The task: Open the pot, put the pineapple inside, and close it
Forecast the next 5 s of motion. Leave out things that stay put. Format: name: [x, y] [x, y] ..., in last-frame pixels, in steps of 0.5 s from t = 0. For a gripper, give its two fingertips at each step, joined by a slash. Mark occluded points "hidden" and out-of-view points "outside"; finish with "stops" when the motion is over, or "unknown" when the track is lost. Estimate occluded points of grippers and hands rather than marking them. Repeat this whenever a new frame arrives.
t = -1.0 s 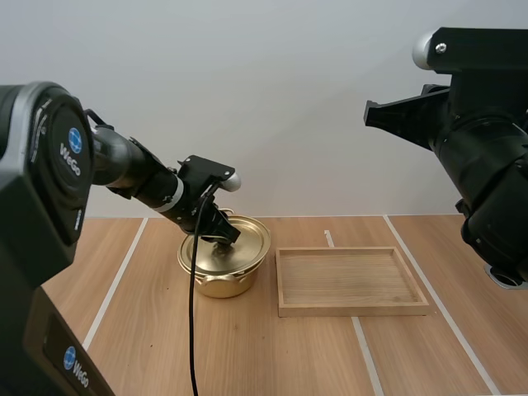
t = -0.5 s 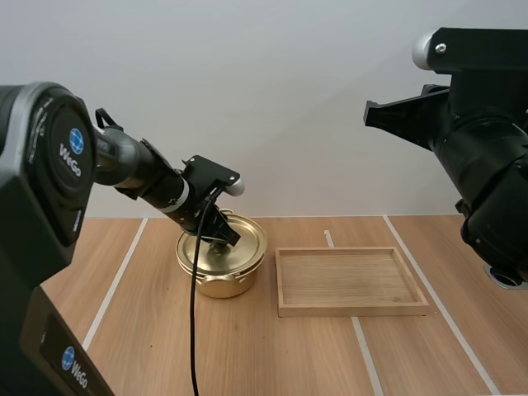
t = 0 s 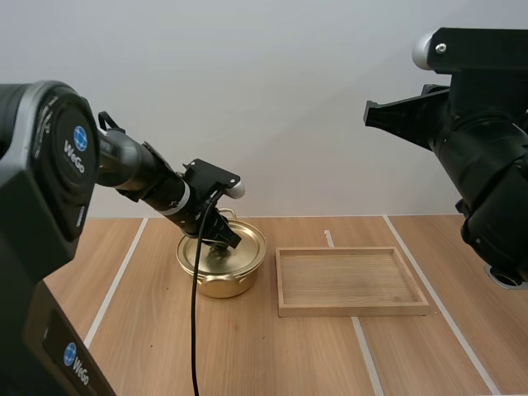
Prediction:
left gripper: [238, 244]/[232, 238] [239, 239]/[225, 231] [240, 235]/[219, 224] [235, 209]/[194, 200] [227, 169]/[156, 166] [219, 129]/[118, 131] [211, 141]/[93, 145] [205, 187]/[77, 191] [207, 225]/[85, 226] [208, 239]/[90, 235] [208, 243]/[91, 236]
right gripper: [366, 114]/[427, 98] [366, 114]/[427, 98] [366, 114]/[427, 98] [364, 113]/[425, 96] [361, 111]/[420, 92] [358, 110]/[416, 89] [352, 142]/[427, 129] [343, 198]/[448, 199] [340, 227]/[450, 233] [340, 235]/[451, 241] [341, 236]/[451, 243]

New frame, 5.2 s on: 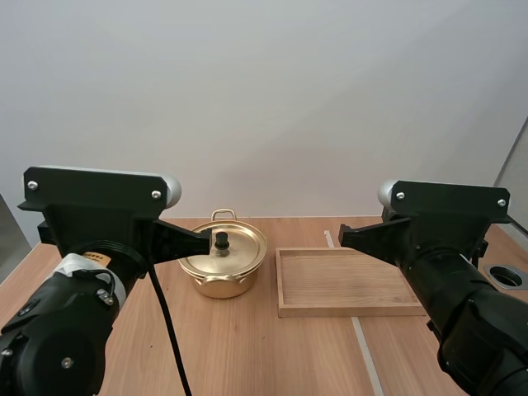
left gripper: [208, 243]/[91, 236] [209, 288]/[87, 276] [203, 328]/[66, 299] [195, 336]/[54, 293] [193, 337]/[53, 292] [192, 338]/[52, 291] [191, 338]/[52, 290] [191, 338]/[52, 290] [196, 336]/[54, 293] [199, 329]/[58, 303] [200, 320]/[60, 315]
right gripper: [342, 236]/[451, 243] [339, 263]/[452, 271] [339, 289]/[467, 296] [342, 284]/[483, 288] [336, 292]/[475, 293] [330, 300]/[466, 298] [330, 314]/[462, 313] [332, 321]/[462, 322] stops

